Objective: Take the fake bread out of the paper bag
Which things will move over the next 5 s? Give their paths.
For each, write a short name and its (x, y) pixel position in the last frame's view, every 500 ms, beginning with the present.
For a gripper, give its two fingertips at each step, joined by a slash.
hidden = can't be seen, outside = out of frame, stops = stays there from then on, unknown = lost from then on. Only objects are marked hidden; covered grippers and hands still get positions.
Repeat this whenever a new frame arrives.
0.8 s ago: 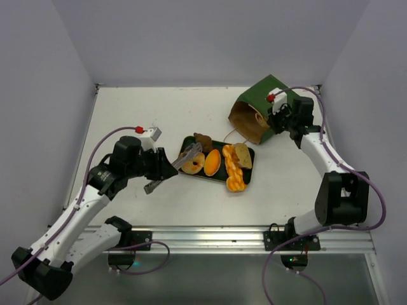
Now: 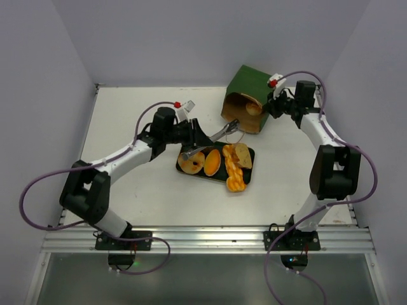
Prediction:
green paper bag: (249, 99) (249, 99) (246, 98) (245, 99) (245, 100) (245, 100) (249, 100) (253, 99) (255, 100) stops
metal tongs: (212, 139) (224, 131) (233, 122) (233, 122) (234, 121) (235, 119) (233, 118) (226, 125) (214, 137) (195, 159) (190, 171)
round golden bread roll: (253, 108) (253, 109) (251, 109) (250, 110) (249, 110) (249, 110) (249, 108) (246, 110) (239, 118) (227, 135) (224, 153)
robot's left gripper: (210, 145)/(214, 144) (225, 135)/(229, 132) (231, 127)/(235, 123) (231, 129)/(236, 124) (231, 130)/(235, 124) (236, 124)/(236, 123) (234, 125)/(234, 125) (229, 126)/(229, 126) (218, 137)/(219, 137) (195, 164)/(195, 164) (191, 175)/(191, 175)
robot's right gripper: (263, 107)/(263, 107) (261, 110)/(261, 110) (258, 108)/(259, 108) (257, 111)/(257, 111) (255, 111)/(256, 111) (255, 112)/(255, 112) (258, 111)/(258, 111) (261, 110)/(261, 110) (263, 110)/(264, 110) stops

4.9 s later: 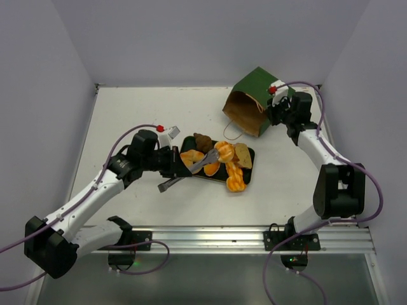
green paper bag: (257, 102) (257, 102) (257, 102) (257, 102) (258, 102) (262, 101) (265, 100) (265, 98) (278, 97) (297, 101) (311, 112)
metal tongs: (189, 171) (190, 175) (191, 175) (191, 171) (183, 158) (167, 137) (154, 139) (151, 143) stops
round golden bread roll: (224, 152) (223, 160) stops
robot's left gripper: (191, 174)/(191, 174) (192, 179)/(192, 179) (190, 180)/(194, 180) (189, 173)/(195, 174) (185, 167)/(191, 168) (164, 138)/(171, 138) (146, 147)/(155, 146) (140, 143)/(160, 142) stops
robot's right gripper: (265, 111)/(266, 111) (265, 112)/(266, 112) (265, 112)/(266, 112) (265, 112)/(266, 112) (266, 112)/(266, 112) (272, 112)/(272, 112) (276, 111)/(276, 111) (279, 110)/(279, 110) (297, 88)/(298, 89) (307, 110)/(308, 111) (306, 109)/(323, 119)

